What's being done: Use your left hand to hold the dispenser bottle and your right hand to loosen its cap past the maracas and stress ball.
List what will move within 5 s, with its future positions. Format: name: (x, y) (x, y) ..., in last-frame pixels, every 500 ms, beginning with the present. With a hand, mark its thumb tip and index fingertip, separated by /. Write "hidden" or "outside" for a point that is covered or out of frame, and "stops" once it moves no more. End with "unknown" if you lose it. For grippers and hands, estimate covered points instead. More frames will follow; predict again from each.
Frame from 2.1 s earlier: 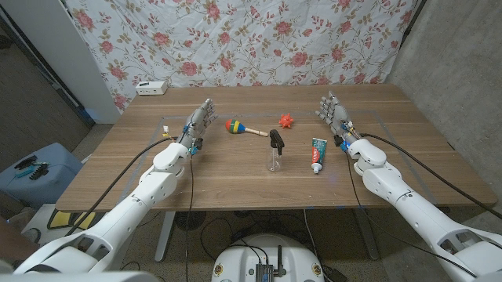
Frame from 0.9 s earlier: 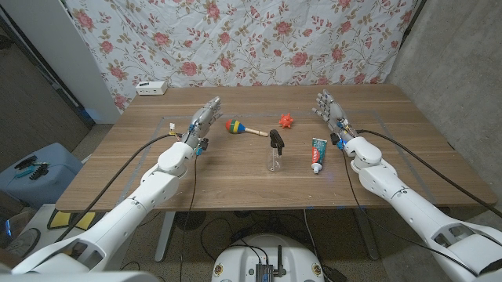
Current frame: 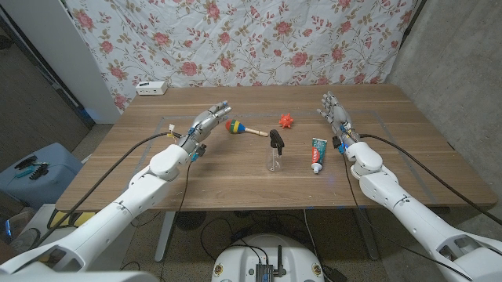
left robot hand: (231, 109)/(227, 102) (236, 115)/(231, 104) (243, 123)/(239, 109) (248, 130)/(245, 112) (250, 137)/(248, 117) (252, 143)/(251, 121) (255, 149)/(254, 126) (258, 154)/(259, 131) (262, 158)/(264, 135) (267, 161)/(270, 137) (270, 162)/(273, 139)
right robot hand: (329, 96)/(329, 92) (329, 98)/(329, 93) (329, 100)/(328, 95) (329, 101)/(328, 96) (329, 102)/(329, 97) (329, 103)/(329, 98) (329, 103)/(329, 99) (329, 105)/(329, 100) (329, 107)/(329, 102) stops

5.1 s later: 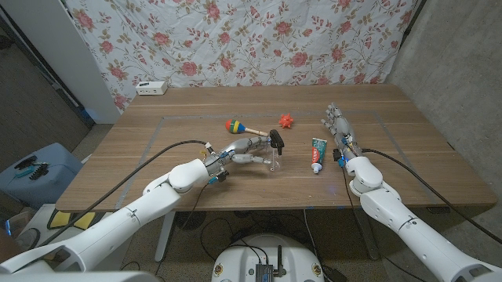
clear spray bottle with black nozzle: (275, 151) (275, 151) (275, 151) (275, 150) (275, 148) (276, 146) (277, 144) (278, 140) (281, 136) (282, 132) (281, 130)
left robot hand: (271, 162)/(273, 139) (273, 163)/(275, 141) (276, 163)/(276, 143) (279, 163)/(277, 144) (280, 163)/(278, 144) (281, 160)/(279, 142) (282, 158)/(279, 141) (283, 155)/(281, 138) (286, 150)/(283, 134) (288, 146)/(284, 130) (287, 143)/(283, 127)
right robot hand: (332, 108)/(333, 103) (333, 108)/(334, 103) (335, 109)/(336, 104) (336, 109)/(337, 104) (337, 110)/(338, 105) (338, 110)/(339, 106) (336, 109)/(338, 104) (334, 105)/(335, 101) (332, 102)/(334, 97) (328, 97)/(331, 92) (323, 94)/(325, 90)

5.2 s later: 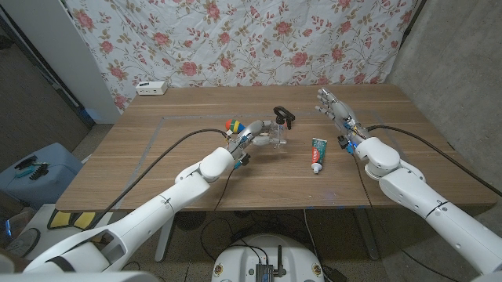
right robot hand: (321, 92)/(322, 89) (316, 90)/(315, 86) (308, 90)/(310, 85) (300, 94)/(304, 87) (295, 98)/(299, 91) (289, 101)/(295, 94) (283, 106)/(290, 98) (281, 109)/(287, 100) (279, 112)/(285, 102) (279, 115)/(283, 104) (282, 117)/(284, 105)

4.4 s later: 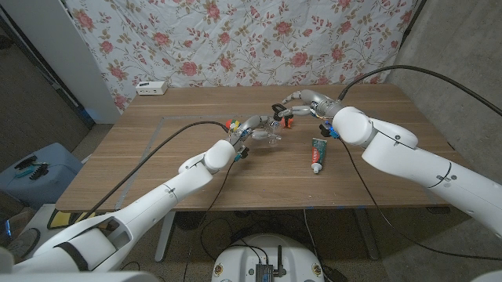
right robot hand: (278, 114)/(282, 103) (281, 116)/(284, 105) (283, 118)/(285, 106) (283, 118)/(285, 106) (284, 118)/(284, 106) (286, 117)/(283, 106) (288, 116)/(281, 107) (289, 114)/(279, 109) (288, 113)/(277, 109) stops

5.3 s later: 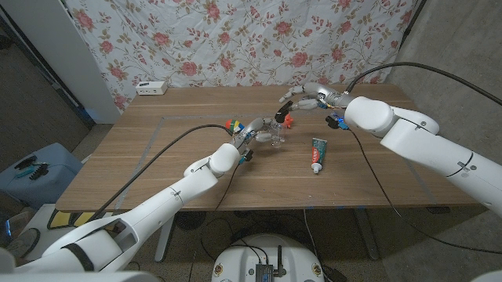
right robot hand: (289, 108)/(280, 101) (286, 105)/(283, 96) (284, 102)/(286, 97) (283, 101)/(289, 98) (284, 102)/(293, 99) (284, 104)/(295, 101) (282, 105)/(295, 102) (280, 105)/(294, 102) (279, 105)/(293, 102) (278, 107)/(292, 103) (280, 109)/(292, 103)

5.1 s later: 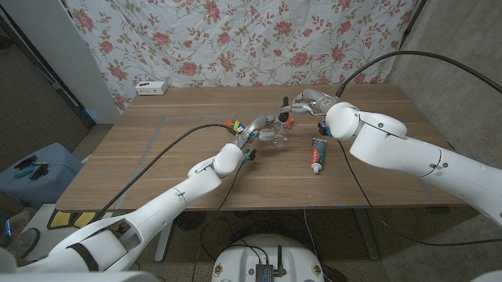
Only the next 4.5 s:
right robot hand: (281, 110)/(292, 103) (283, 112)/(293, 104) (286, 113)/(291, 105) (289, 113)/(289, 104) (291, 112)/(285, 105) (293, 112)/(285, 104) (294, 112)/(287, 102) (294, 110)/(289, 99) (293, 107)/(289, 96) (291, 103)/(288, 92)

